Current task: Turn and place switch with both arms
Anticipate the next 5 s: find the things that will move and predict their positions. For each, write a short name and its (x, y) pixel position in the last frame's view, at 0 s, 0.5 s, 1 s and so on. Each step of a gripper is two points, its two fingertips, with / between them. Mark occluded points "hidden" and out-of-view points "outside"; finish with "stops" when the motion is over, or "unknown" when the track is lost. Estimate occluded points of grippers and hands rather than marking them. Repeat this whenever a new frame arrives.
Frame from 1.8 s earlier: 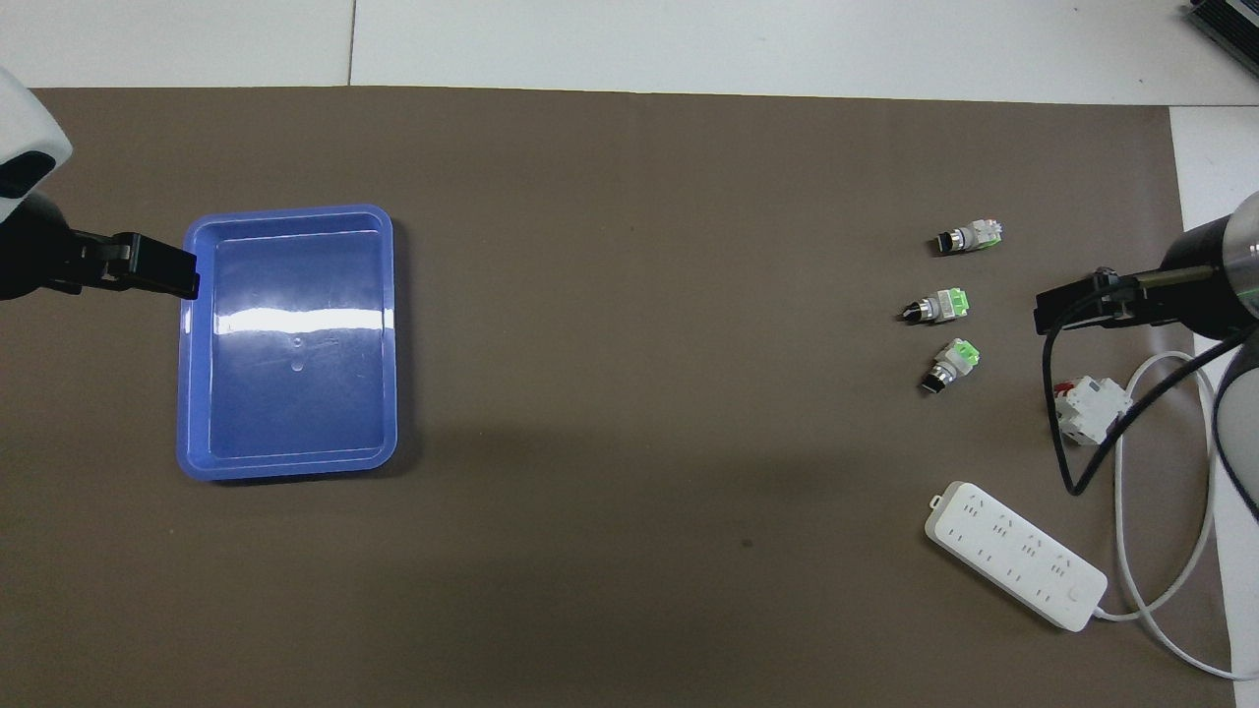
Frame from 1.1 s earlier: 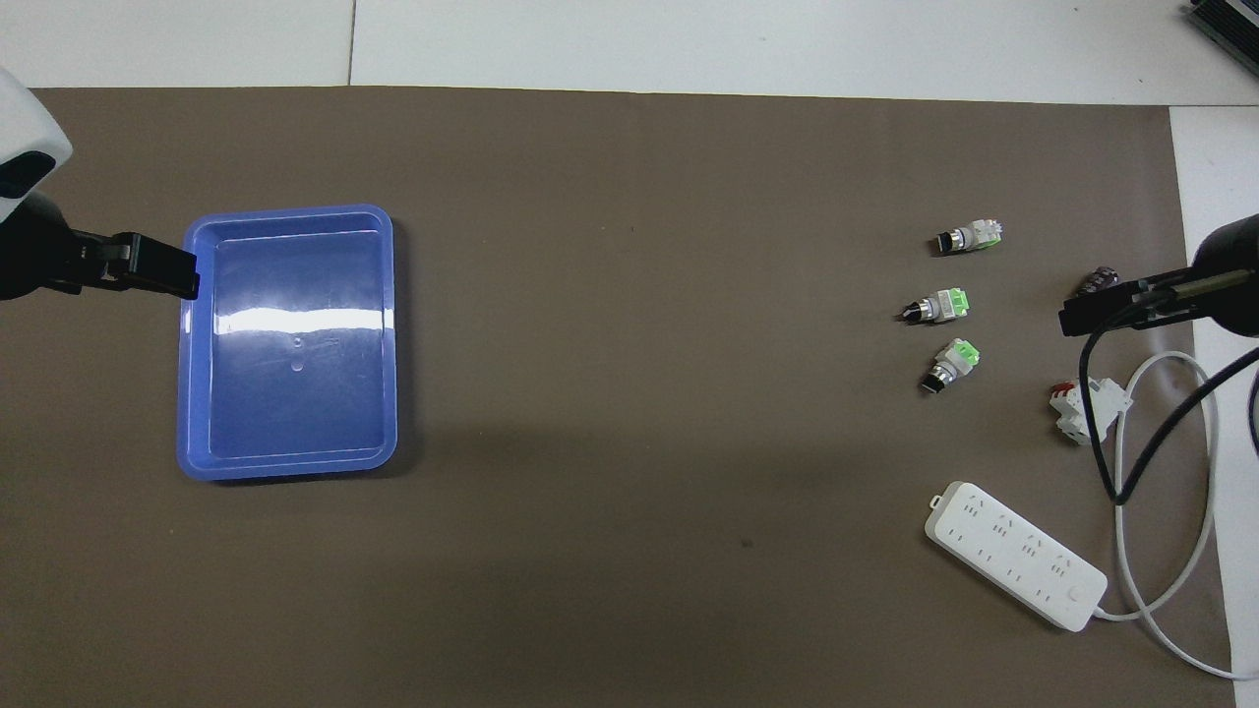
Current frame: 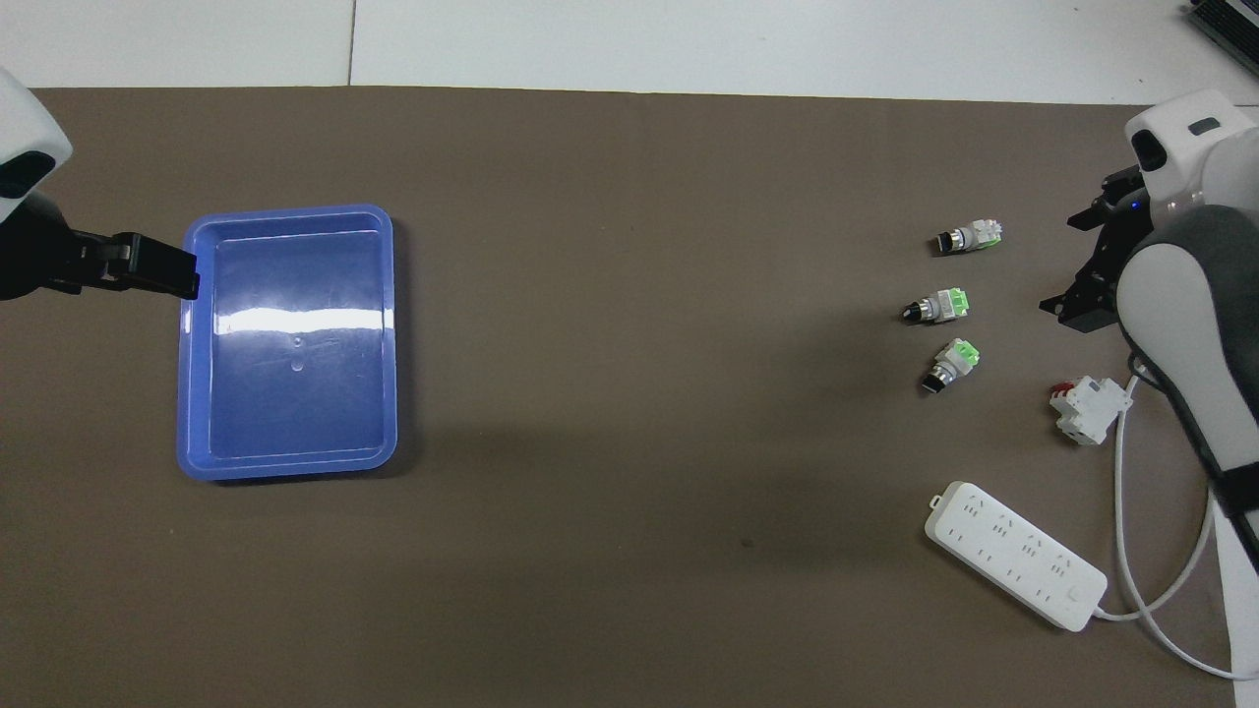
white and green rotary switch with black knob: (970, 236) (970, 236) (970, 236) (970, 236) (970, 236) (970, 236) (970, 236) (972, 237) (972, 239) (944, 243) (872, 252)
robot's left gripper: (188, 285)/(76, 281) (188, 285)/(76, 281) (188, 285)/(76, 281) (188, 285)/(76, 281) (188, 285)/(76, 281) (188, 285)/(76, 281) (188, 285)/(76, 281) (188, 285)/(76, 281) (189, 285)/(77, 281) (195, 284)/(84, 278) (266, 295)/(174, 297)
robot's right gripper: (1085, 221)/(1059, 299) (1029, 199)/(1044, 274) (997, 203)/(1024, 269) (988, 204)/(1016, 264) (988, 196)/(1012, 254) (980, 212)/(997, 266) (985, 217)/(996, 264) (985, 219)/(993, 256) (986, 221)/(990, 245) (964, 229)/(968, 254) (890, 240)/(895, 269)

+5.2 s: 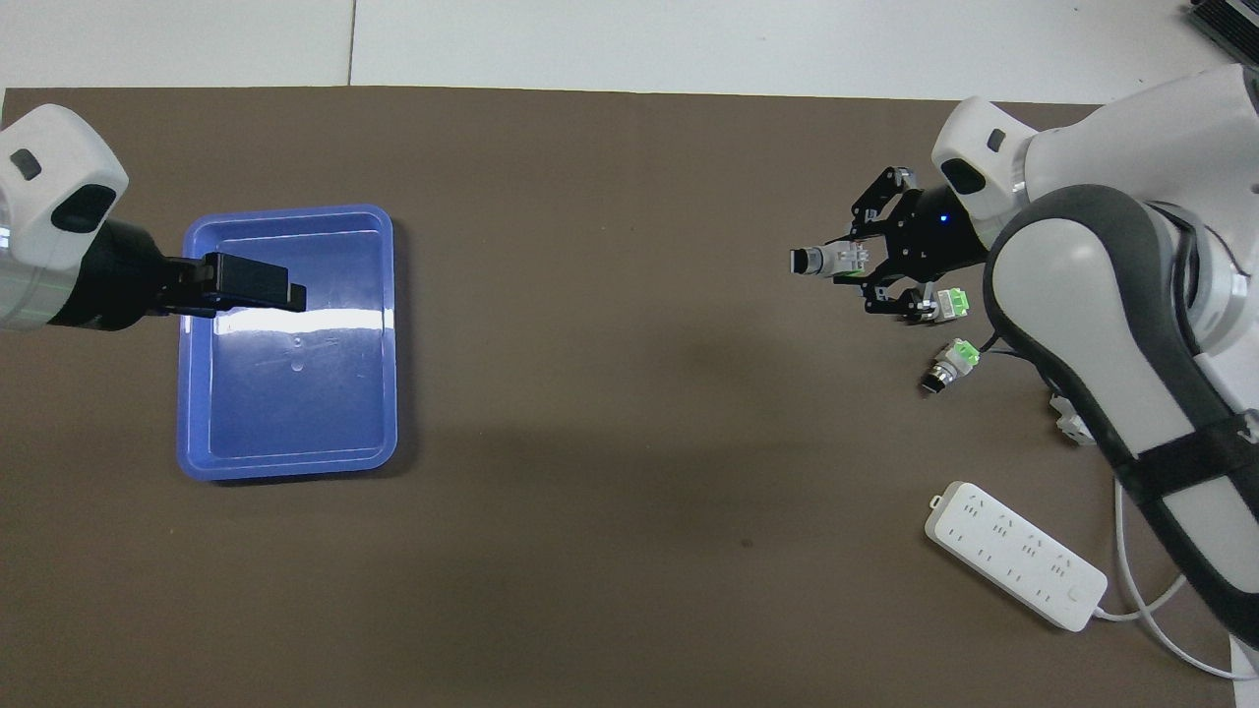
white and green rotary switch with black knob: (828, 258) (707, 276) (654, 288) (639, 294) (639, 295) (640, 297) stops
robot's left gripper: (301, 296)/(218, 304) (405, 268)/(349, 284) (490, 255)/(450, 260) (608, 284)/(565, 279) (586, 265)/(548, 265) (591, 280)/(558, 280) (624, 299)/(592, 297) (621, 297)/(595, 295) (619, 298)/(597, 296) stops
robot's right gripper: (832, 247)/(837, 278) (719, 265)/(724, 299) (662, 276)/(664, 311) (653, 285)/(654, 320) (653, 286)/(654, 321) (653, 287)/(654, 322) (654, 292)/(655, 327) stops

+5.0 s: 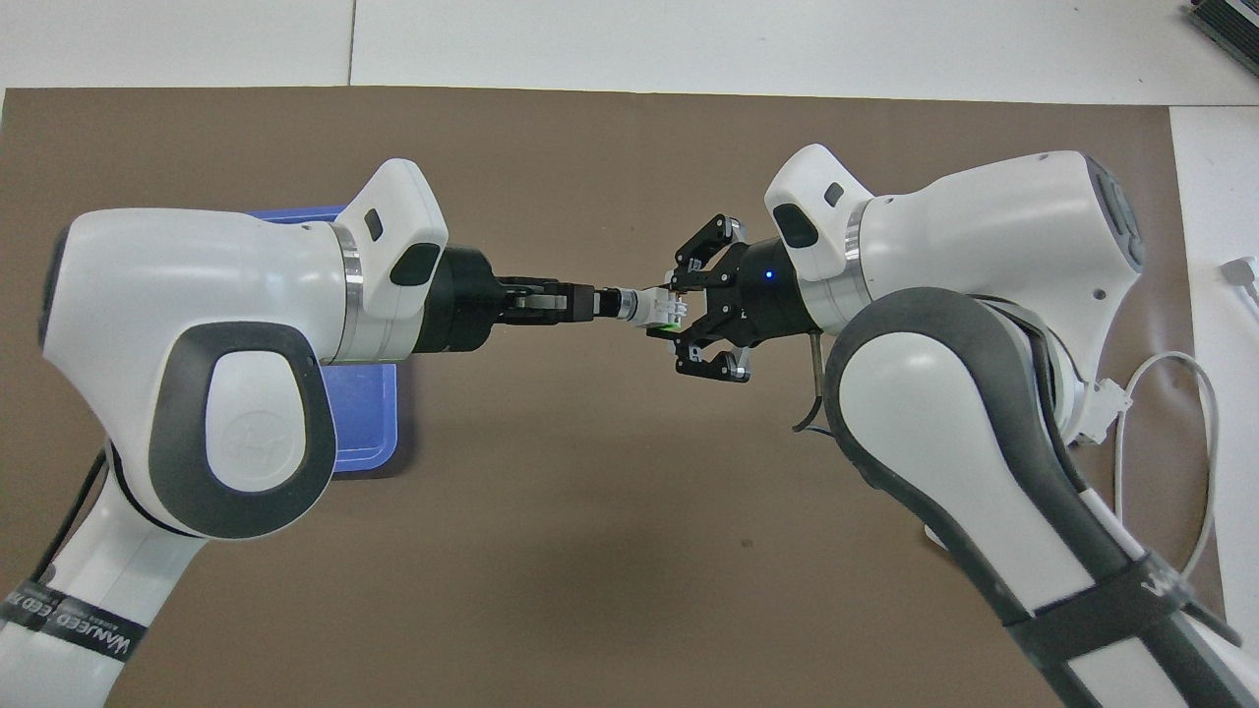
white and green rotary switch with black knob: (643, 305) (645, 310) (651, 314) (652, 314) (653, 311) (649, 311) (616, 332) (534, 358) (433, 365) (327, 375) (298, 391)
robot's left gripper: (612, 299)/(604, 299) (615, 302)/(607, 306) (621, 304)/(615, 311) (621, 303)/(618, 314) (623, 300)/(621, 311) (624, 300)/(622, 311) (598, 311)/(594, 321) (516, 367)/(508, 373) (414, 352)/(405, 355) (309, 359)/(300, 361) (259, 373)/(240, 374)
robot's right gripper: (656, 297)/(657, 331) (658, 300)/(658, 335) (664, 304)/(664, 338) (666, 306)/(666, 340) (668, 303)/(668, 338) (663, 283)/(662, 341) (683, 254)/(681, 349) (774, 199)/(768, 297) (860, 158)/(845, 258) (887, 141)/(858, 242) (1019, 123)/(949, 207)

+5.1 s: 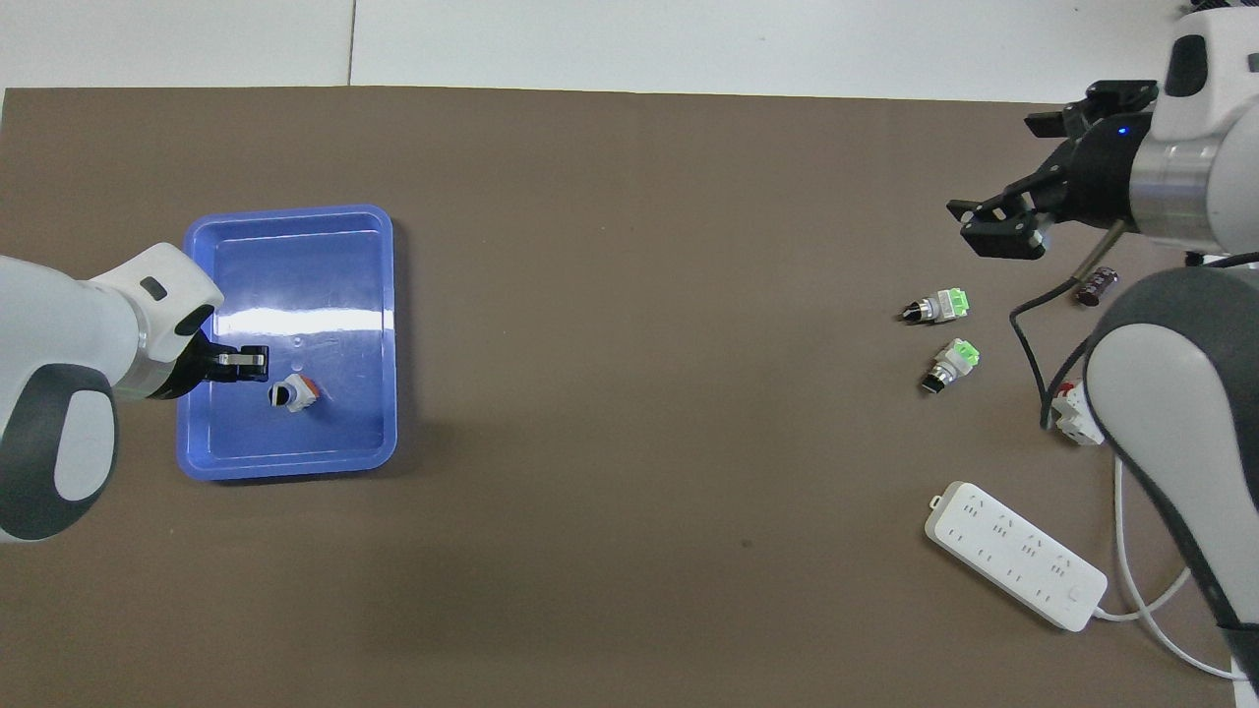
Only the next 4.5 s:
white and green rotary switch with black knob: (295, 393) (301, 419) stops
robot's left gripper: (259, 369)/(232, 370) (226, 338)/(129, 340) (181, 358)/(69, 357) (188, 335)/(77, 333) (196, 322)/(87, 319) (197, 311)/(88, 309) (202, 314)/(93, 311) (210, 321)/(103, 317) stops
robot's right gripper: (1042, 124)/(967, 203) (1140, 164)/(1046, 209) (1207, 240)/(1088, 247) (1195, 301)/(1074, 292) (1189, 351)/(1071, 336) (1199, 345)/(1086, 326) (1185, 346)/(1072, 330) (1182, 337)/(1071, 321) (1175, 344)/(1064, 331) (1174, 345)/(1063, 332)

